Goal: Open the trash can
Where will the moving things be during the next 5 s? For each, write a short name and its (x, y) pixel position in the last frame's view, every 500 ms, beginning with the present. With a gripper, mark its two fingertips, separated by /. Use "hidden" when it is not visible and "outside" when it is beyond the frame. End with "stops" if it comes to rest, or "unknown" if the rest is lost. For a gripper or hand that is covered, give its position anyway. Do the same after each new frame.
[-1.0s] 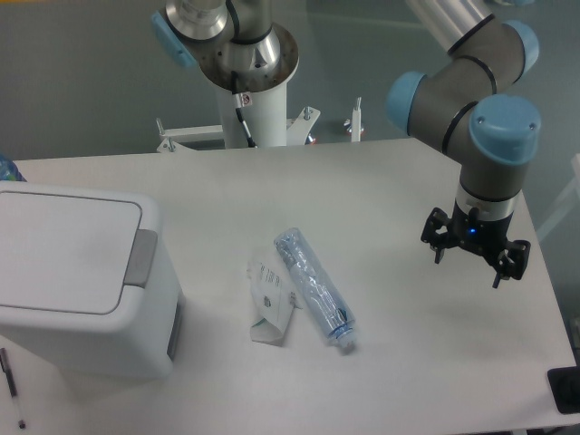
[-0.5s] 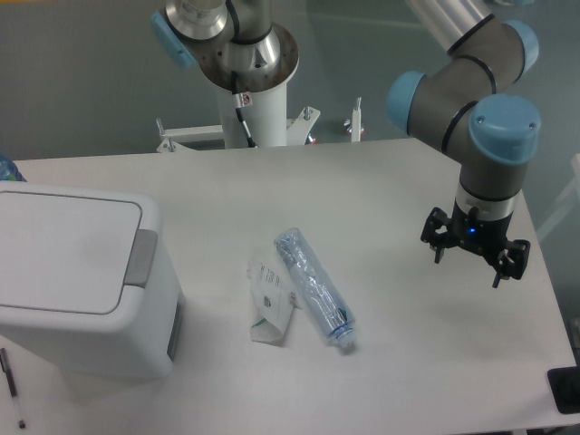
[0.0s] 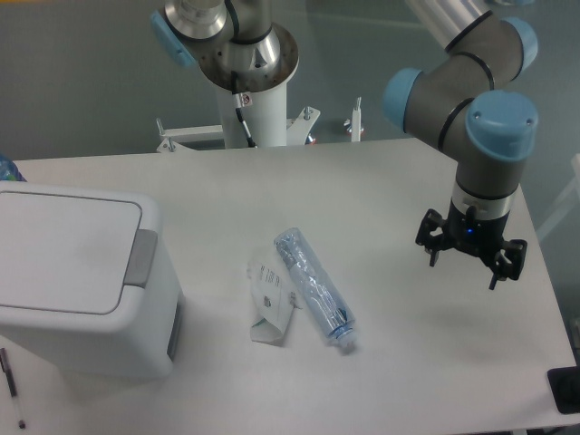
gripper: (492, 284)/(437, 263) (446, 302)/(387, 293) (393, 311)/(332, 308) (343, 298)/(275, 295) (297, 292)/(226, 286) (245, 291)/(173, 281) (222, 281)/(150, 269) stops

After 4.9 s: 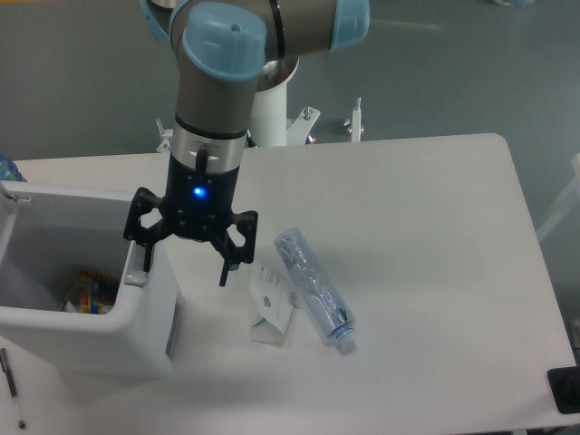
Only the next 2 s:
gripper: (219, 284)/(150, 271) (240, 286)/(170, 274) (342, 292)/(273, 287) (441, 292)/(374, 288) (480, 295)/(418, 285)

